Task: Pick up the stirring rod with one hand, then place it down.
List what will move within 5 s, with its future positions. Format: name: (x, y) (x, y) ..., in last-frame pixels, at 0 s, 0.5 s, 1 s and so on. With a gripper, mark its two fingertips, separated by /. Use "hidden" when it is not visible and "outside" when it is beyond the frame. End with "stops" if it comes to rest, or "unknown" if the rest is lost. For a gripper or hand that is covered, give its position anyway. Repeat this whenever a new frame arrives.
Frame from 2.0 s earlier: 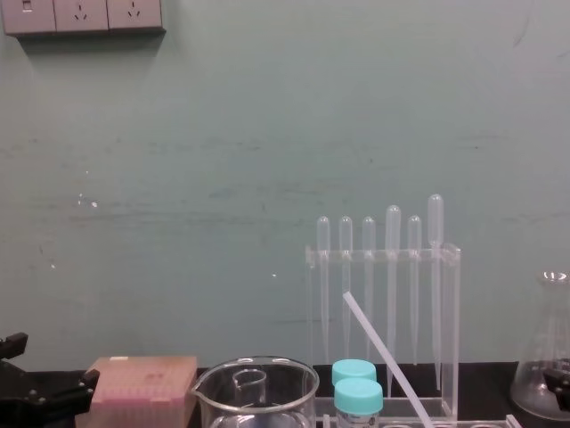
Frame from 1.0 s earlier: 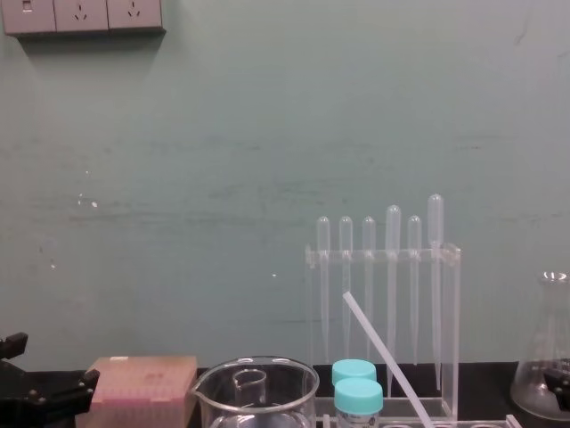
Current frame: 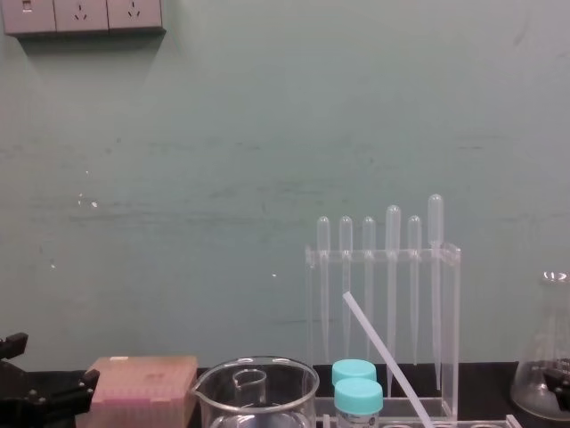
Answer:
white stirring rod: (411, 397) (411, 397) (411, 397) (411, 397) (411, 397) (411, 397) (411, 397) (410, 394) (410, 387) (409, 379) (415, 345)
right black gripper: (549, 378)/(568, 366) (512, 332)/(542, 320) (420, 250)/(470, 238) (356, 295)/(400, 280) (341, 331)/(385, 311) (334, 339)/(378, 318) (332, 344)/(374, 322) (337, 338)/(371, 320) (345, 326)/(370, 313) (352, 314)/(368, 307) (371, 271)/(384, 267)

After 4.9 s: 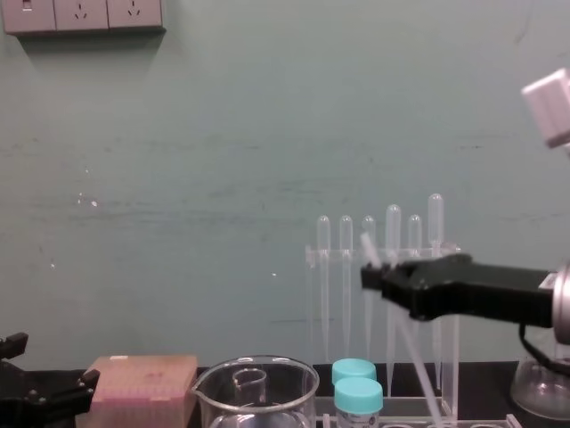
white stirring rod: (411, 350) (428, 321) (444, 175) (449, 140) (455, 105) (456, 108) (457, 113) (456, 114) (454, 118) (452, 123) (446, 155)
right black gripper: (364, 278)/(377, 274) (399, 243)/(413, 241) (419, 97)/(431, 98) (425, 58)/(437, 60) (431, 18)/(443, 22) (432, 21)/(444, 25) (431, 26)/(443, 29) (430, 27)/(442, 30) (427, 30)/(439, 34) (425, 35)/(436, 38) (419, 73)/(431, 76)

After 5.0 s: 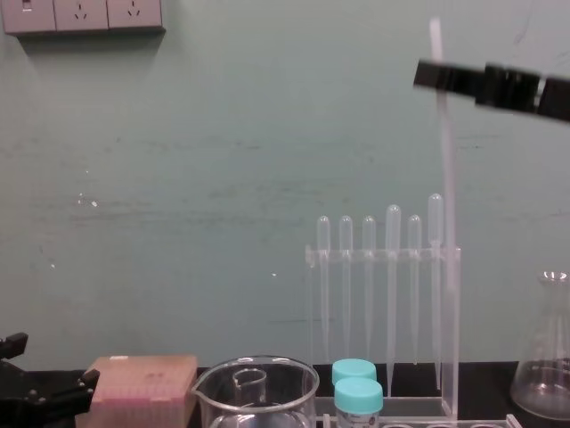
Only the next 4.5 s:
white stirring rod: (446, 155) (439, 248) (431, 296) (427, 340) (427, 371) (424, 384) (419, 388) (419, 390) stops
right black gripper: (419, 73)/(431, 76) (409, 168)/(423, 168) (399, 217)/(414, 217) (393, 263)/(407, 261) (390, 297)/(405, 294) (387, 309)/(404, 303) (402, 321)/(424, 311) (454, 352)/(480, 342) (506, 383)/(536, 373) (537, 402)/(568, 391)

